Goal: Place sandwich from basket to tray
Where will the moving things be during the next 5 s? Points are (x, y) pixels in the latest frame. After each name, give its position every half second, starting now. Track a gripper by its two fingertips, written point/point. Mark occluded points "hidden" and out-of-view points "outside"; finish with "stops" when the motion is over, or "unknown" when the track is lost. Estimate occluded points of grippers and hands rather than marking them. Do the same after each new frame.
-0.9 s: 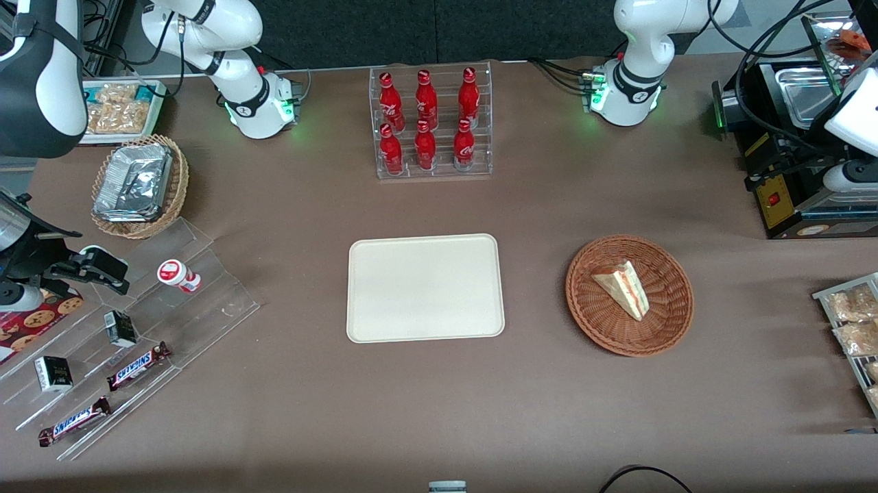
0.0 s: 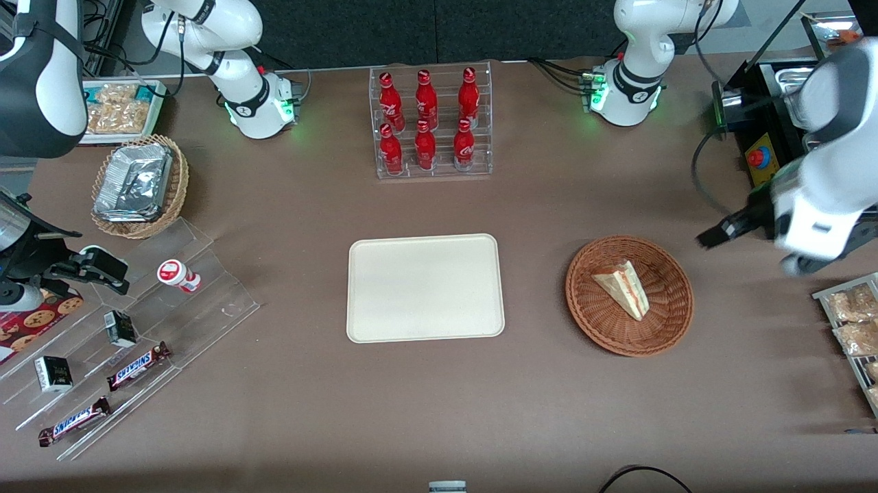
triangular sandwich: (623, 289) (623, 289) (623, 289) (623, 289) (621, 293) (538, 292) (441, 287) (426, 286) stops
right gripper: (777, 255)/(796, 255) (686, 297)/(708, 296) (654, 297)/(674, 291) (624, 297)/(642, 285) (625, 300)/(642, 288) (533, 295)/(553, 292) (432, 296)/(452, 296) (417, 299)/(438, 299) (418, 300)/(443, 300) (558, 290)/(584, 290) (699, 281)/(724, 281)

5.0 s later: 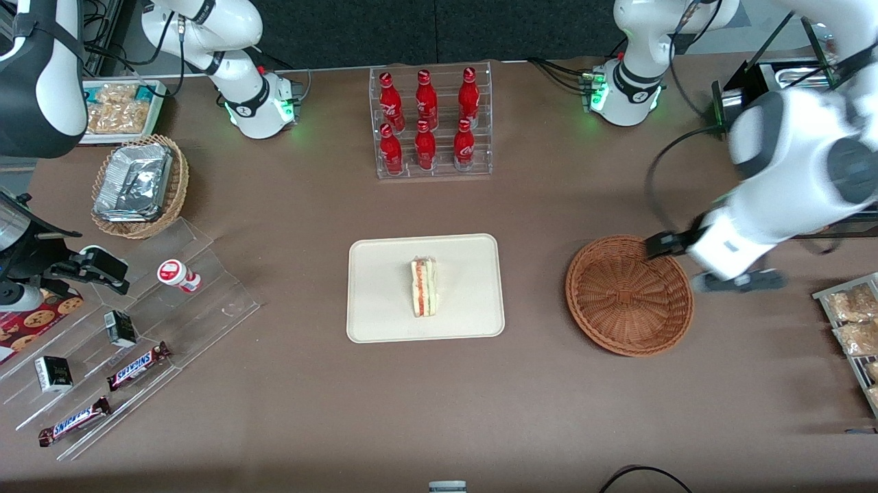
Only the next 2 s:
right gripper: (702, 281)/(727, 281) (793, 220)/(814, 220) (813, 208)/(834, 208) (818, 205)/(838, 205) (823, 203)/(842, 203)

